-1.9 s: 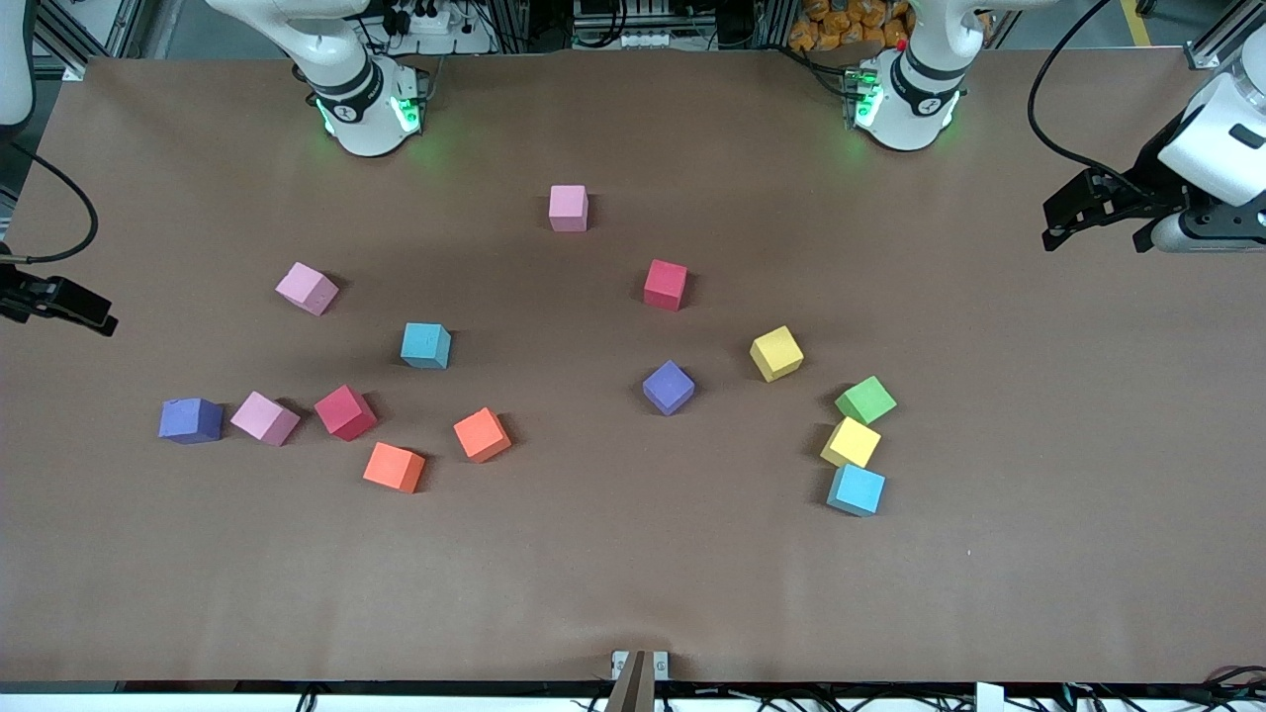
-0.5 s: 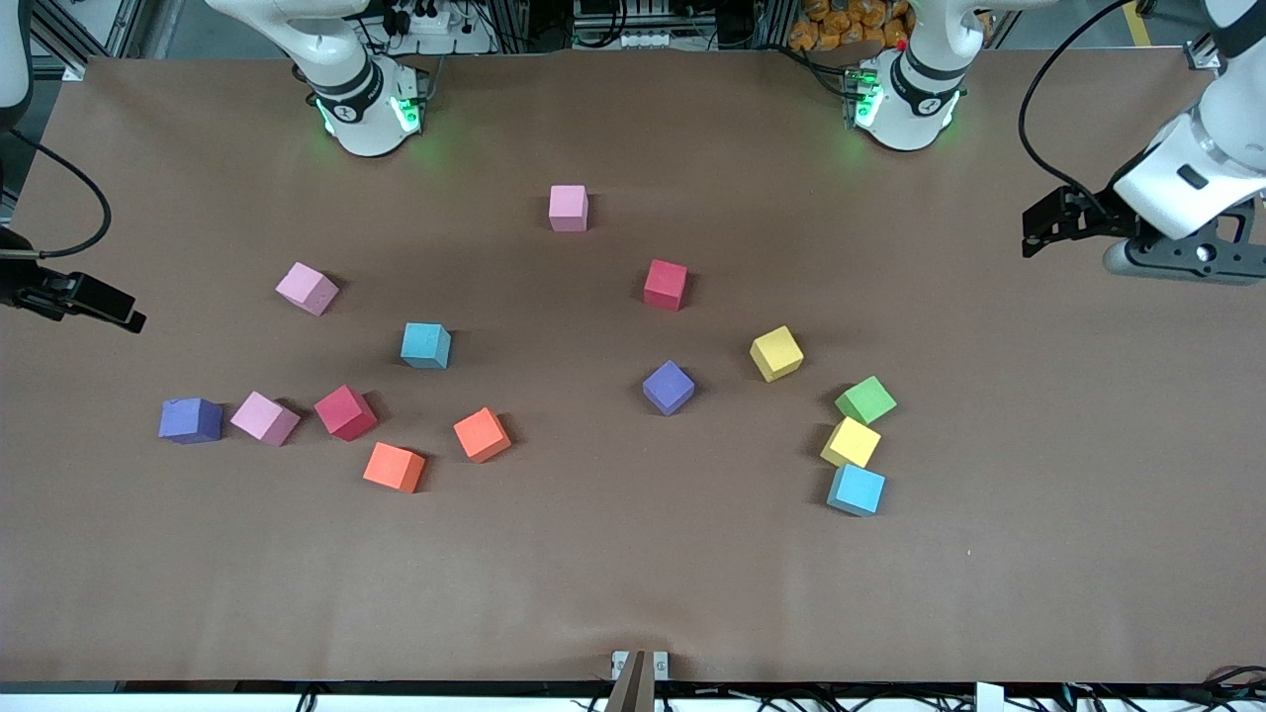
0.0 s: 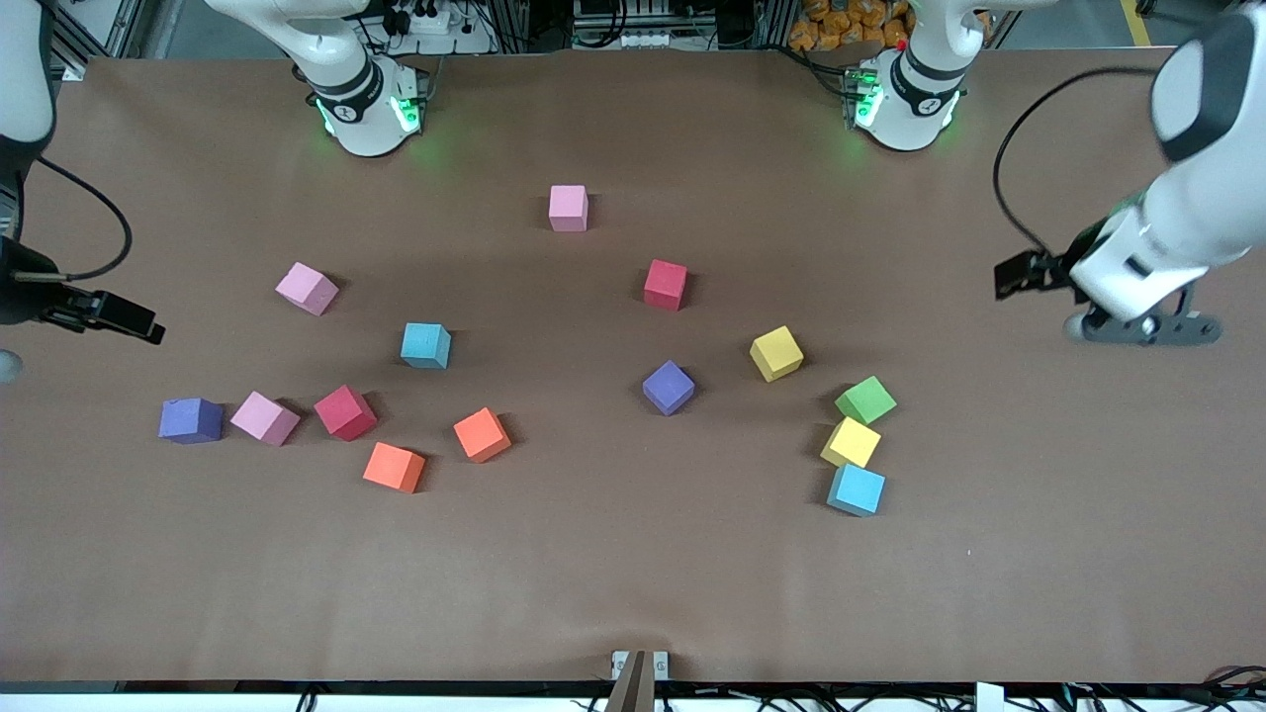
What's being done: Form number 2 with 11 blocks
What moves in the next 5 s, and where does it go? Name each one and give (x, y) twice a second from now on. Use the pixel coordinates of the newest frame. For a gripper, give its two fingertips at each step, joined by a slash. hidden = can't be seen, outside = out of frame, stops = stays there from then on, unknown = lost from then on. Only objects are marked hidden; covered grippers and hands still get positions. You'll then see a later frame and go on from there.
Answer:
orange block: (394, 469) (394, 469) (394, 469) (394, 469) (394, 469) (394, 469) (394, 469) (394, 469) (394, 469) (401, 459) (418, 430)
robot's left gripper: (1000, 294)/(1073, 297) (924, 356)/(988, 353) (868, 400)/(924, 387) (860, 413)/(910, 392) (851, 411)/(898, 389) (844, 405)/(891, 384) stops
robot's right gripper: (88, 326)/(159, 337) (130, 360)/(198, 369) (207, 405)/(267, 416) (268, 405)/(319, 428) (307, 418)/(356, 441) (349, 443)/(398, 462) (353, 450)/(401, 469) (358, 457)/(406, 475) (363, 459)/(410, 478) (373, 463)/(411, 478) (374, 473)/(406, 483)

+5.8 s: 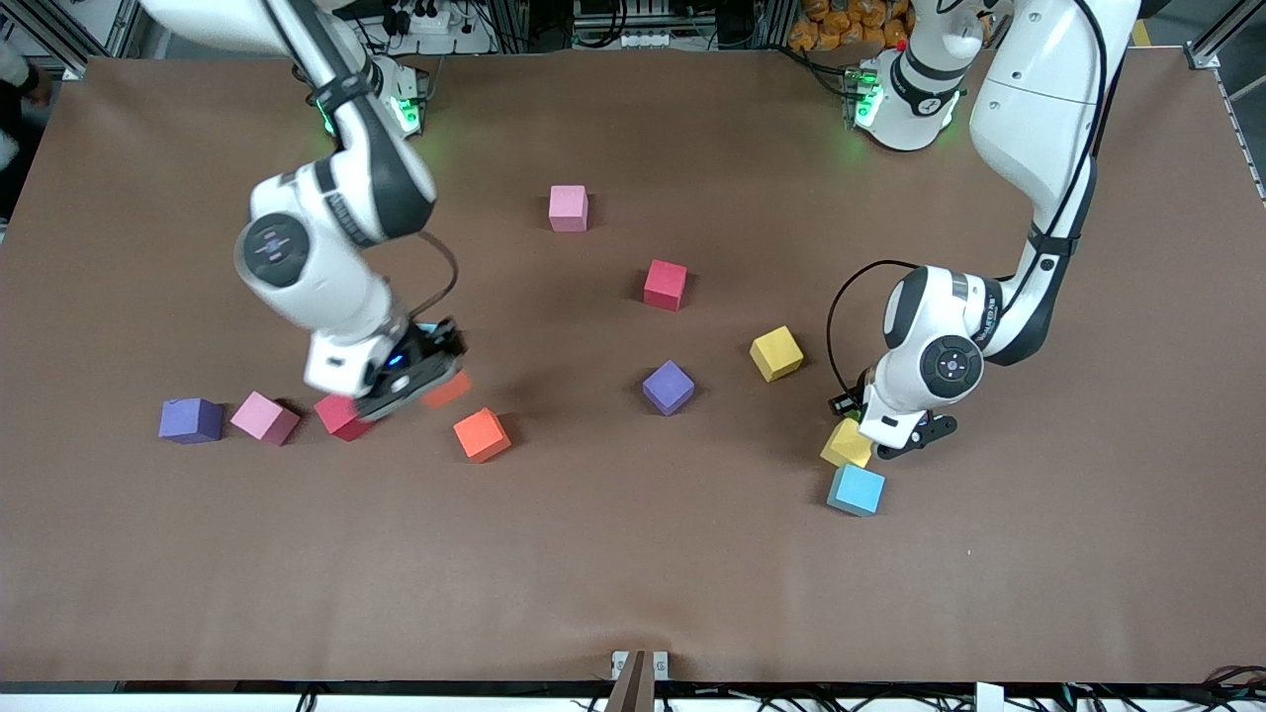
orange block: (443, 386) (529, 307) (596, 233) (621, 202) (620, 202) (618, 202) (612, 203) (608, 205) stops
green block: (864, 401) hidden (864, 415) (853, 386) (850, 364) hidden hidden hidden hidden hidden hidden
robot's left gripper: (842, 405)/(871, 392) (845, 409)/(874, 396) (848, 409)/(879, 395) (834, 374)/(865, 356) (838, 358)/(864, 333) (801, 334)/(826, 310) (769, 315)/(794, 291) (762, 320)/(786, 296) (757, 321)/(782, 298) (760, 325)/(785, 302) (765, 356)/(779, 326)
robot's right gripper: (420, 386)/(455, 368) (523, 313)/(541, 284) (597, 242)/(604, 214) (621, 210)/(623, 183) (618, 216)/(619, 188) (620, 212)/(619, 185) (613, 214)/(613, 187) (609, 214)/(611, 188) stops

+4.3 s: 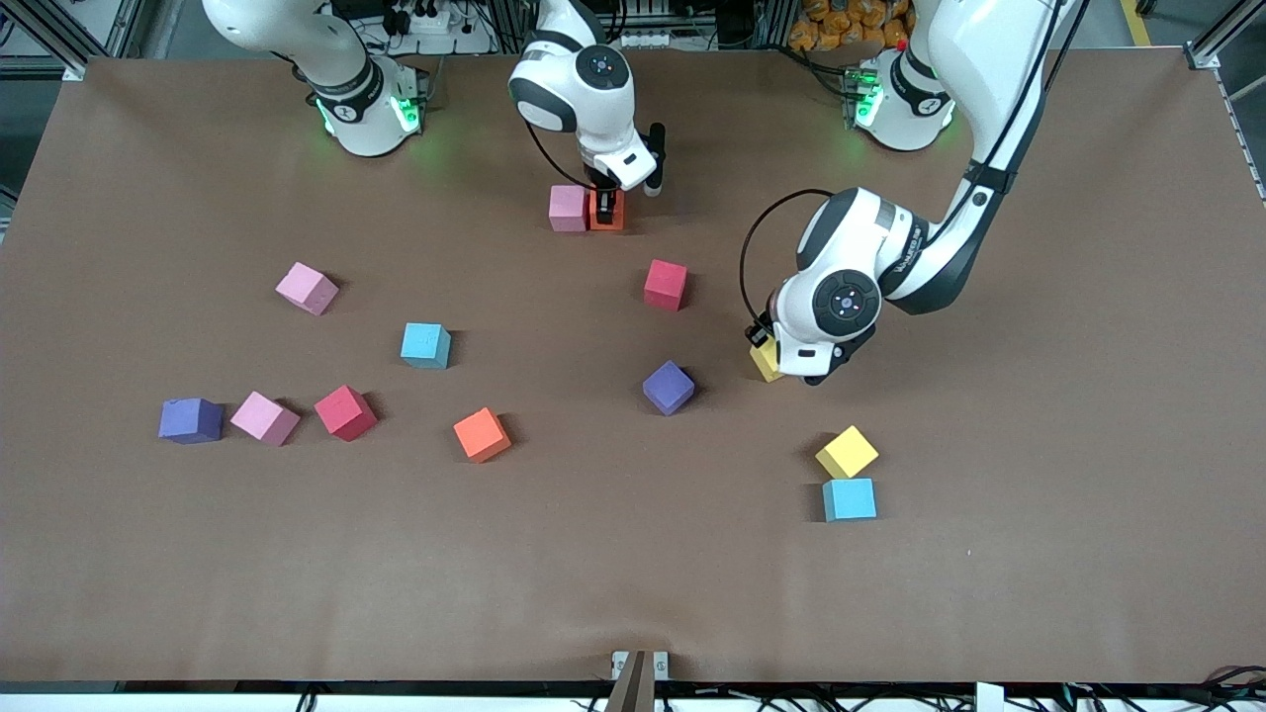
green block: hidden hidden (795, 364) (791, 362) (787, 364) (777, 362) (777, 363) (777, 364) (777, 364) (769, 357) (733, 323)
robot's left gripper: (760, 324)/(784, 301) (755, 338)/(775, 310) (781, 386)/(785, 352) (774, 387)/(776, 352) (770, 390)/(773, 355) (761, 388)/(765, 354) (761, 389)/(765, 355) (763, 390)/(767, 356) (761, 389)/(765, 355) (756, 385)/(760, 351) (715, 342)/(717, 309)
robot's right gripper: (607, 221)/(609, 194) (606, 223)/(608, 196) (605, 223)/(608, 197) (605, 224)/(607, 197) (605, 224)/(606, 197) (600, 222)/(602, 196) (595, 227)/(598, 186) (593, 228)/(597, 186) (584, 214)/(589, 172) (532, 230)/(550, 185) (387, 287)/(436, 245)

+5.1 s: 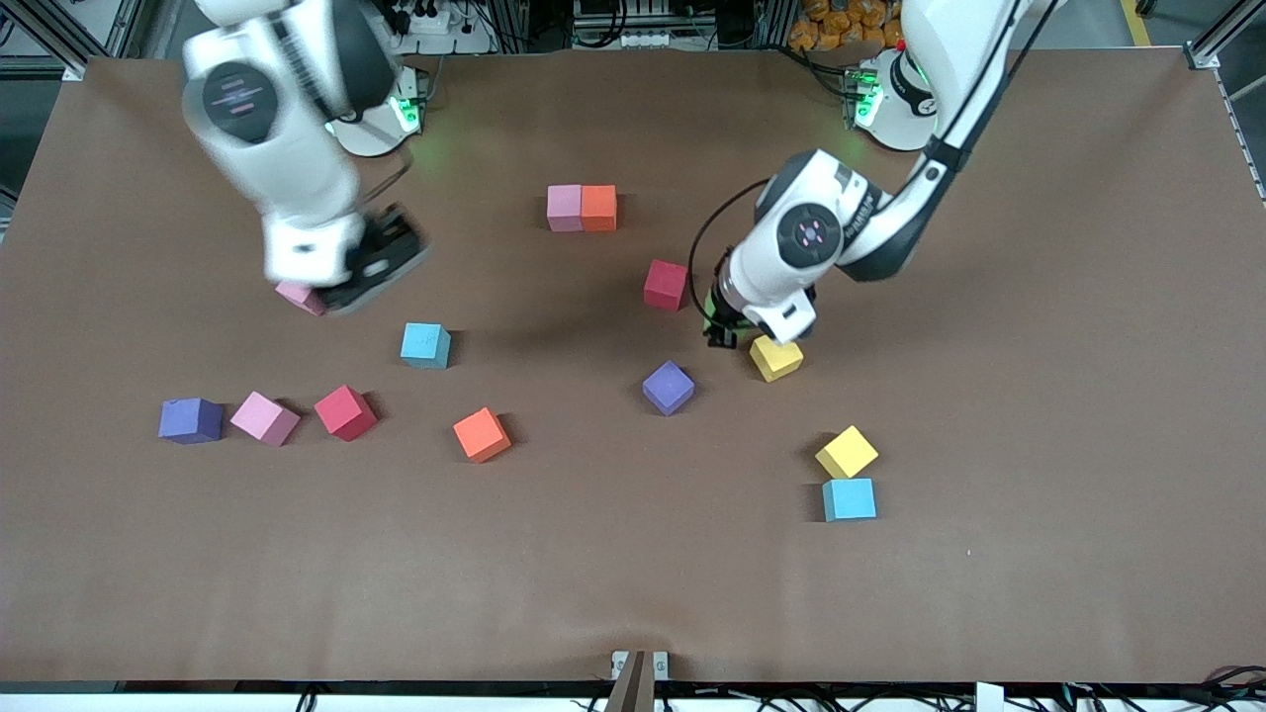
green block: (726, 316) (717, 266) (698, 235) (679, 216) (665, 205) (656, 200) (650, 205) (645, 210) (640, 211) stops
robot's left gripper: (709, 334)/(711, 300) (699, 282)/(699, 250) (681, 252)/(681, 221) (663, 231)/(665, 201) (647, 220)/(649, 191) (642, 216)/(643, 188) (635, 226)/(635, 198) (631, 229)/(632, 201) stops
robot's right gripper: (352, 302)/(406, 263) (226, 386)/(289, 365) (259, 430)/(316, 410) (291, 428)/(344, 406) (300, 430)/(351, 407) (302, 431)/(352, 407) (302, 432)/(352, 407) (302, 433)/(352, 409) (306, 433)/(356, 408) (314, 432)/(364, 406) (322, 429)/(370, 404)

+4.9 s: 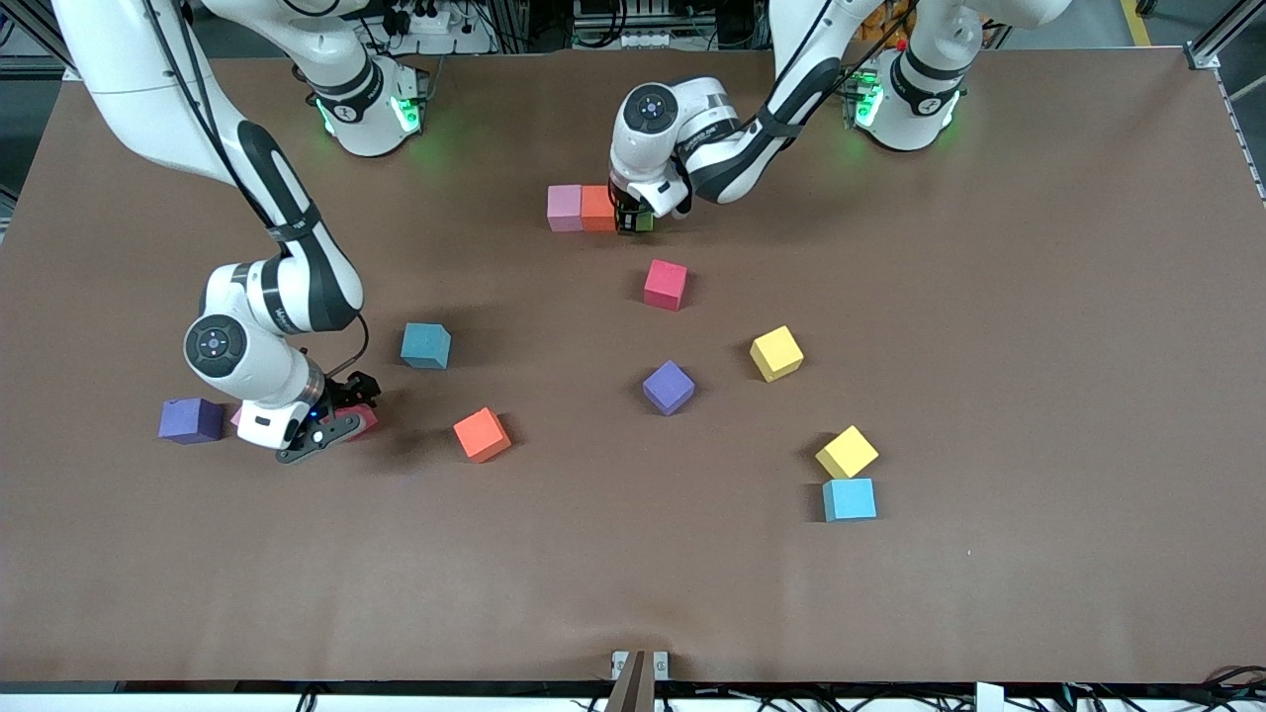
red block: (346, 413) (346, 415) (333, 417) (318, 419) (315, 416) (319, 411) (323, 405) (329, 398) (361, 382) (456, 340) (508, 307)
robot's left gripper: (623, 228)/(624, 201) (623, 236)/(624, 209) (621, 232)/(622, 205) (619, 230)/(621, 203) (620, 230)/(621, 203) (620, 235)/(623, 192) (622, 233)/(625, 190) (629, 229)/(632, 185) (642, 243)/(645, 197) (667, 294)/(673, 246) (657, 294)/(670, 248)
robot's right gripper: (320, 429)/(369, 404) (326, 428)/(365, 409) (323, 432)/(353, 417) (298, 428)/(330, 413) (296, 422)/(328, 407) (299, 417)/(331, 403) (302, 412)/(334, 397) (309, 406)/(341, 391) (331, 387)/(365, 376) (468, 337)/(501, 337) (545, 303)/(575, 304)

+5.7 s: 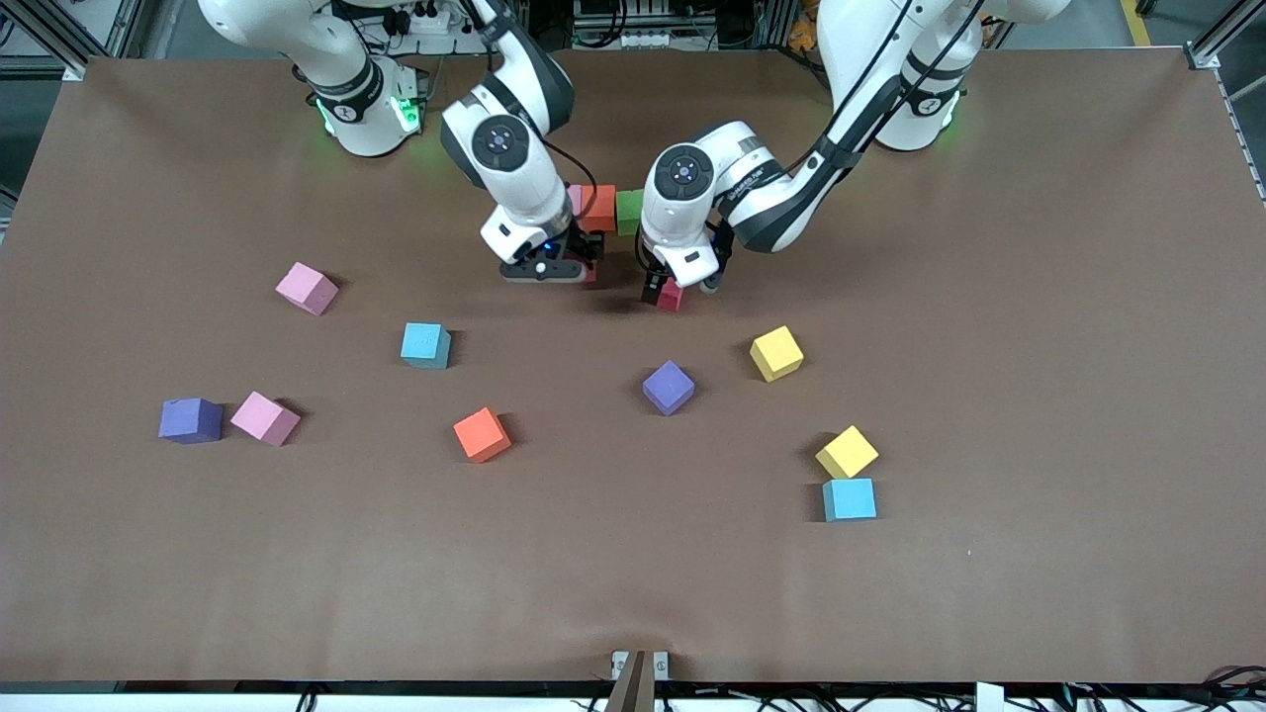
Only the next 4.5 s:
red block: (578, 263) (590, 261) (610, 262) (615, 260) (615, 259) (618, 259) (623, 259) hidden hidden hidden
red block: (665, 285) (665, 286) (665, 287) (665, 286) (673, 296) (690, 316) (691, 316) (688, 316) hidden hidden
robot's left gripper: (652, 294)/(665, 249) (657, 302)/(666, 257) (660, 302)/(669, 258) (663, 300)/(669, 269) (669, 309)/(677, 281) (688, 327)/(702, 299) (685, 325)/(708, 301) (681, 324)/(709, 305) (670, 316)/(701, 301) (669, 314)/(701, 300)
robot's right gripper: (560, 265)/(590, 265) (573, 255)/(602, 252) (594, 265)/(623, 262) (597, 260)/(626, 259) (598, 260)/(626, 259) (599, 261)/(628, 260) (607, 260)/(637, 259) (612, 256)/(641, 255) stops

